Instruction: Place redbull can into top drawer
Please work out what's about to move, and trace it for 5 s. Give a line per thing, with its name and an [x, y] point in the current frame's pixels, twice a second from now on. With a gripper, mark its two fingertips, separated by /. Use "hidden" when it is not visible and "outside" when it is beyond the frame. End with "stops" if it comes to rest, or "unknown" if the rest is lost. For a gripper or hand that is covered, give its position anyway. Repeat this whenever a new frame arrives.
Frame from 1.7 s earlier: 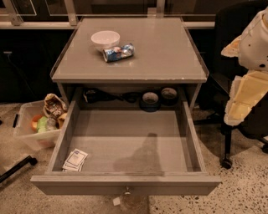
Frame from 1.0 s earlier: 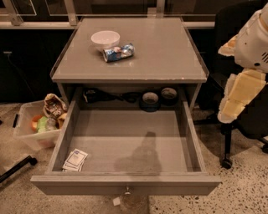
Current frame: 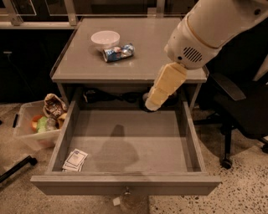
robot gripper: [151, 108]/[166, 50] [143, 98]/[162, 51] [140, 85]/[162, 49] [138, 72]/[160, 45] [133, 65]/[155, 42] [128, 62]/[150, 40] [120, 60]/[142, 39] [115, 59]/[137, 40] [111, 59]/[131, 41] [110, 59]/[129, 42] [108, 59]/[126, 43]

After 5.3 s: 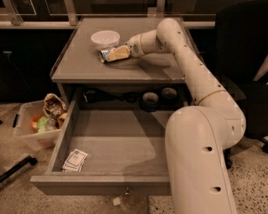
blue and silver redbull can: [115, 54] [112, 53] [117, 52] [126, 53] [139, 57] [151, 61] [165, 73] [161, 97] [150, 111] [137, 115] [132, 117]
robot gripper: [107, 59]/[125, 44] [110, 56]/[119, 47] [116, 56]/[124, 47] [125, 57]/[134, 49] [138, 62]/[149, 52] [151, 66]/[163, 55] [165, 79]/[177, 67] [161, 102]/[171, 92] [151, 114]/[160, 106] [137, 118]/[145, 109] [131, 120]/[140, 110]

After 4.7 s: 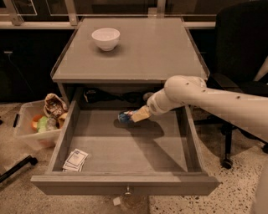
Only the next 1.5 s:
robot gripper: [133, 119]/[140, 110] [130, 120]/[140, 110] [127, 122]/[139, 110] [126, 123]/[139, 110]

